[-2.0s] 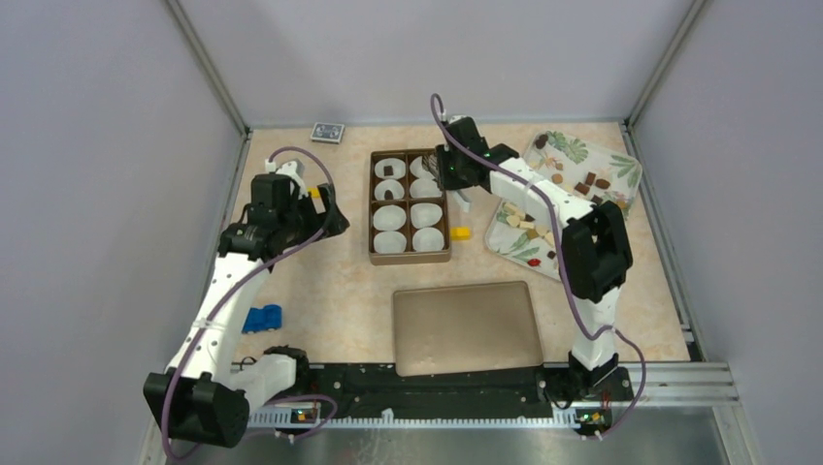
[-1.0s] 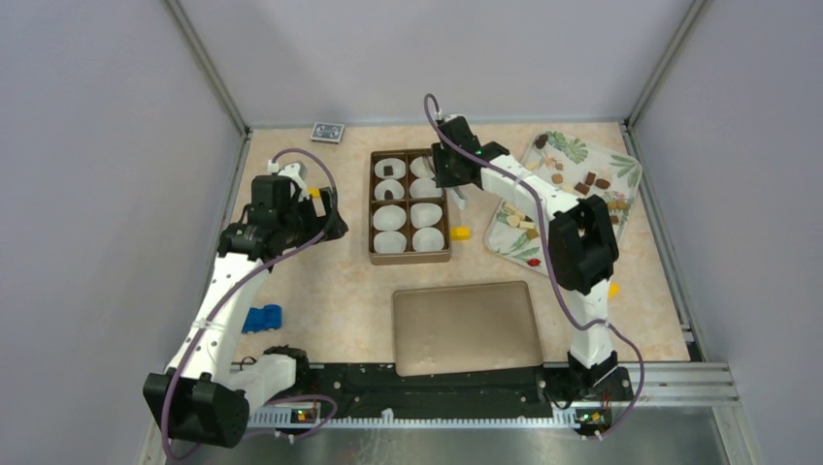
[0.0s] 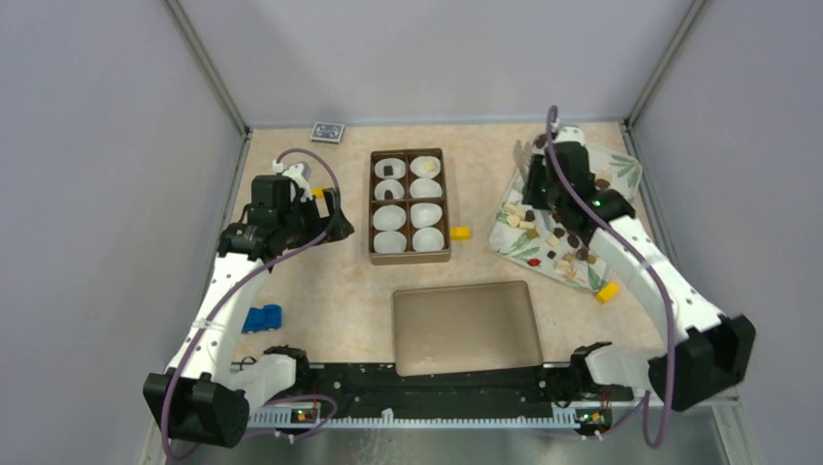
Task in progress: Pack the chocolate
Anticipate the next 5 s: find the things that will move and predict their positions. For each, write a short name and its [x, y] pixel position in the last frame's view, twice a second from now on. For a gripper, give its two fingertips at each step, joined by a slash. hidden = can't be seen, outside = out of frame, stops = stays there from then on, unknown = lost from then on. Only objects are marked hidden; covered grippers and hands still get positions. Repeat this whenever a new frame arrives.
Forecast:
metal tongs: [531, 186] [549, 223] [547, 217] [547, 212] [543, 210] [544, 210] [529, 202] [477, 194] [454, 215] [450, 212] [449, 206]
dark brown chocolate: hidden [543, 188] hidden hidden hidden hidden hidden [454, 159] [432, 186] [430, 189] [428, 192]
robot's left gripper: [318, 236]/[351, 229] [326, 252]/[358, 245] [328, 257]/[359, 250] stops
robot's right gripper: [523, 190]/[535, 190] [544, 224]/[556, 226] [541, 220]/[553, 222] [543, 218]/[555, 220] [538, 219]/[551, 221] [539, 217]/[549, 219] [542, 208]/[553, 210] [471, 196]/[482, 195] [448, 215]/[458, 213] [444, 215]/[454, 213] [440, 210]/[452, 208]

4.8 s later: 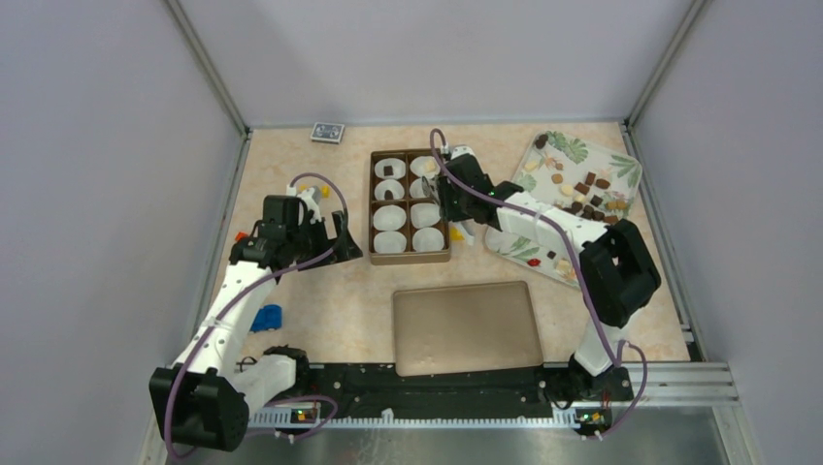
metal tongs: [447, 209] [452, 199] [503, 188] [535, 191] [532, 191] [532, 181] [534, 176] [533, 176] [535, 177] [545, 192] [510, 216]
oval cream chocolate: [530, 164] [530, 164] hidden [530, 164] hidden hidden hidden hidden hidden [541, 166] [487, 182]
robot's right gripper: [442, 212]/[453, 210] [441, 208]/[452, 206] [505, 165]/[516, 166] [530, 196]/[541, 198] [528, 199]/[540, 200] [528, 190]/[540, 192] [533, 189]/[545, 190] [528, 190]/[541, 191] [531, 188]/[539, 189] [538, 193]/[546, 194] [528, 210]/[537, 210]

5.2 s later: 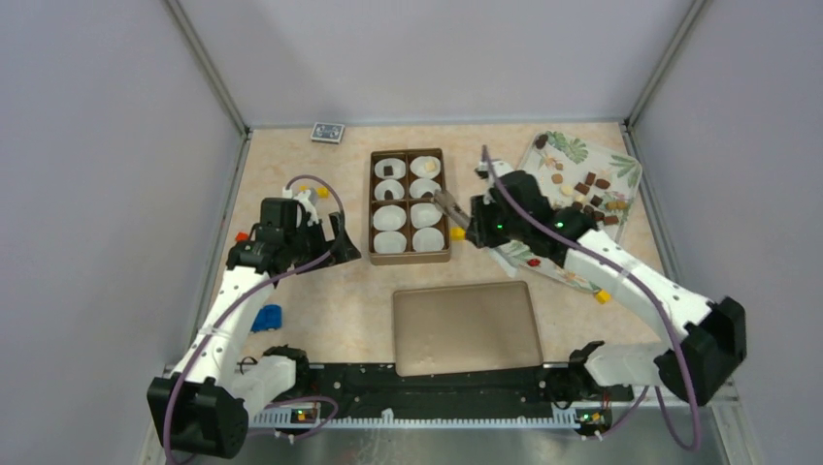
metal tongs: [475, 231] [430, 240] [423, 233] [423, 227] [436, 222] [543, 247] [537, 261] [531, 261] [526, 256] [525, 251] [528, 245]
oval cream chocolate: [438, 197] [398, 212] [395, 212] [392, 217] stops
robot's right gripper: [469, 234]/[477, 231] [422, 234]/[430, 231] [416, 235]/[424, 231] [410, 234]/[419, 230] [428, 222]/[438, 218] [538, 246]/[550, 246] [525, 261]/[537, 261] [523, 264]/[535, 264] [517, 256]/[530, 256] [517, 253]/[528, 253] [520, 246]/[531, 246]

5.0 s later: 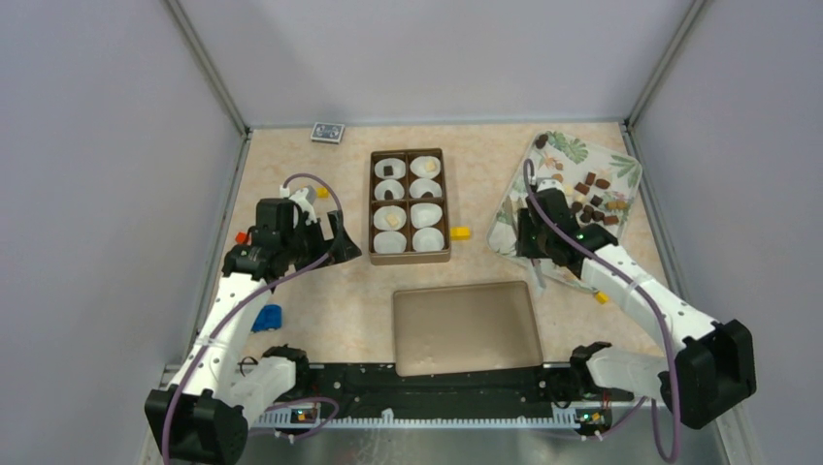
metal tongs: [529, 244] [445, 244] [422, 261] [422, 262] [423, 266] [423, 269] [422, 271] [421, 271] [428, 262] [477, 246] [547, 257]
square cream chocolate: [517, 206] [413, 202] [390, 228] [390, 230] [392, 235] [395, 241] stops
robot's right gripper: [519, 245]/[530, 245] [438, 244]/[448, 241] [416, 264]/[425, 259] [415, 265]/[424, 260] [418, 271]/[428, 267] [417, 272]/[427, 268] [417, 273]/[426, 269] [415, 274]/[426, 269] [417, 274]/[428, 269] [466, 227]/[477, 225] [541, 258]/[552, 259]

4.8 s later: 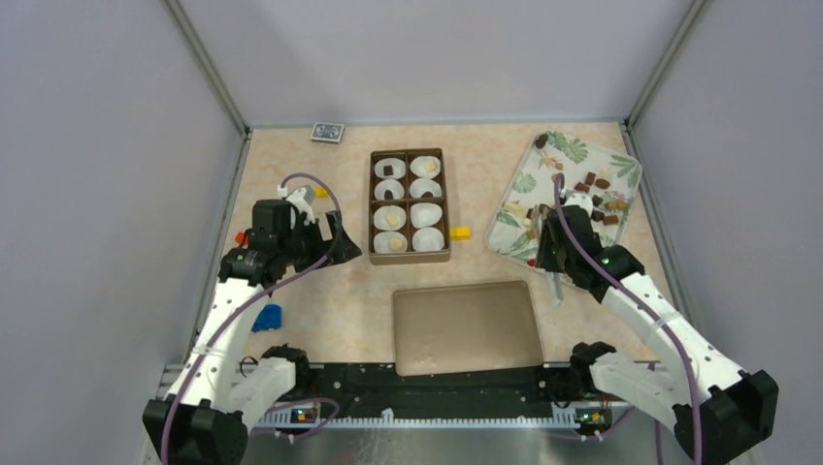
metal tongs: [548, 256] [546, 261] [543, 264] [536, 253] [537, 256] [539, 255] [540, 252] [539, 248] [530, 241] [533, 244] [538, 253]
robot's right gripper: [540, 254]/[552, 255] [538, 267]/[550, 268] [535, 269]/[547, 271] [528, 258]/[540, 260] [529, 261]/[541, 262] [535, 261]/[545, 262] [535, 262]/[544, 262] [533, 250]/[542, 250] [521, 236]/[528, 236] [532, 249]/[538, 249] [536, 256]/[542, 256]

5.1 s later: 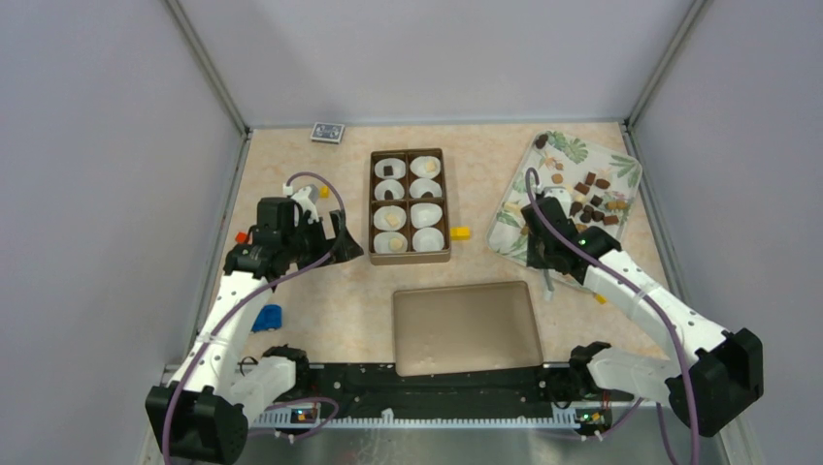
metal tongs: [539, 254] [536, 253] [533, 251] [531, 251] [532, 253] [494, 246] [449, 238] [445, 234] [445, 234] [470, 235] [511, 240]
robot's right gripper: [534, 255]/[542, 256] [530, 256]/[540, 256] [527, 254]/[539, 255] [526, 255]/[539, 256] [528, 259]/[537, 259] [489, 229]/[498, 227] [446, 239]/[454, 236] [440, 234]/[448, 231] [438, 234]/[449, 231] [462, 212]/[472, 210] [539, 246]/[551, 247]

